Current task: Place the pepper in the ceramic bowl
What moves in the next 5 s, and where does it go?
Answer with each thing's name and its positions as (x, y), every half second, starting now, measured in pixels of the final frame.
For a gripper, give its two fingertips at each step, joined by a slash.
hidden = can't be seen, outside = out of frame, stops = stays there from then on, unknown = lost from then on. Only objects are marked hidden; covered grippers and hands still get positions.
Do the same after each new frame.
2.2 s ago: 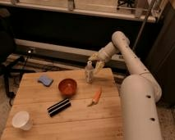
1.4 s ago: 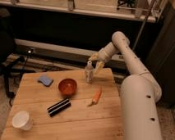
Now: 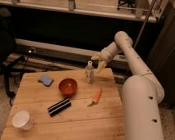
robot's right gripper: (94, 72)/(90, 59) (118, 74)/(116, 59) (115, 82)/(106, 65) (108, 86)/(95, 73) (105, 86)/(92, 74) (99, 98)/(86, 86) (98, 103)/(85, 91) (99, 104)/(88, 93) (97, 103)/(89, 95) stops

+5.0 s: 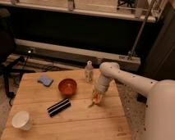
orange pepper: (97, 98) (96, 96) (96, 89) (87, 73) (77, 70) (71, 73) (68, 77) (66, 79) (64, 80) stops
robot's right gripper: (97, 103)/(89, 95) (96, 103)/(89, 96) (93, 93)/(92, 92) (82, 75)/(81, 74) (71, 71)/(70, 70) (69, 76)/(68, 75) (64, 80)/(63, 80) (59, 85)/(58, 84) stops

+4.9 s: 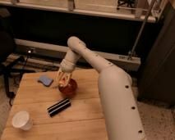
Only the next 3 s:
orange pepper: (64, 81) (64, 81) (64, 81) (68, 81) (71, 80) (74, 82) (74, 82)
robot's right gripper: (59, 85)/(58, 84) (59, 85)/(58, 84) (60, 85)/(58, 84) (72, 84)/(71, 84) (69, 85)/(67, 84) (71, 90)/(67, 86) (74, 91)/(67, 81)

